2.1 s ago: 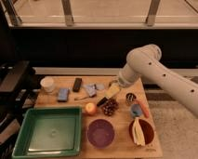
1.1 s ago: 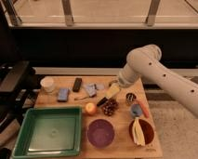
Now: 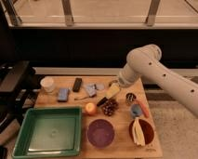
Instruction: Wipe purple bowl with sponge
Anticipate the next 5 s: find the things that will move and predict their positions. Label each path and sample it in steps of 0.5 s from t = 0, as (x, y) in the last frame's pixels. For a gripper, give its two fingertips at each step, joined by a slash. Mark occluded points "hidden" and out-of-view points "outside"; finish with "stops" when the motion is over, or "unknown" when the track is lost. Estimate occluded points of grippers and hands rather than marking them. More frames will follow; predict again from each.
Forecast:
robot's right gripper: (125, 87)/(110, 99) (116, 81)/(100, 89) (101, 78)/(84, 82) (101, 79)/(84, 83) (90, 83)/(71, 86) (82, 89)/(63, 91) (80, 91)/(62, 94) (82, 92)/(63, 92) (81, 94)/(63, 93) (78, 93)/(60, 93) (74, 95)/(56, 94)

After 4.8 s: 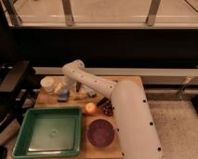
blue sponge: (63, 95) (64, 95) (63, 96) (68, 94) (78, 90) (85, 101) (89, 106) (89, 107) (92, 115) (96, 124) (99, 128)
robot's right gripper: (75, 94)/(57, 93) (69, 97)/(58, 96) (66, 97)/(63, 97) (71, 94)/(68, 94) (82, 91)/(79, 91) (88, 100)/(85, 100) (93, 109)/(90, 109) (93, 109)/(90, 109) (97, 117)/(93, 118) (100, 128)/(96, 129) (100, 129)/(97, 129)

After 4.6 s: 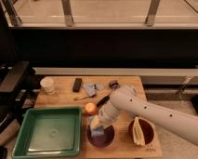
blue sponge: (96, 126) (100, 128) (103, 131) (104, 133) (103, 135) (105, 132) (103, 134) (106, 133) (104, 131) (105, 135) (110, 137)
robot's right gripper: (100, 129)/(97, 129) (101, 129)/(97, 129) (106, 133)/(103, 133) (109, 135)/(105, 135) (107, 139)/(104, 139) (109, 134)/(105, 134) (105, 135)/(102, 135) (113, 140)/(109, 139) (109, 134)/(105, 134) (107, 140)/(103, 140) (116, 137)/(112, 137)

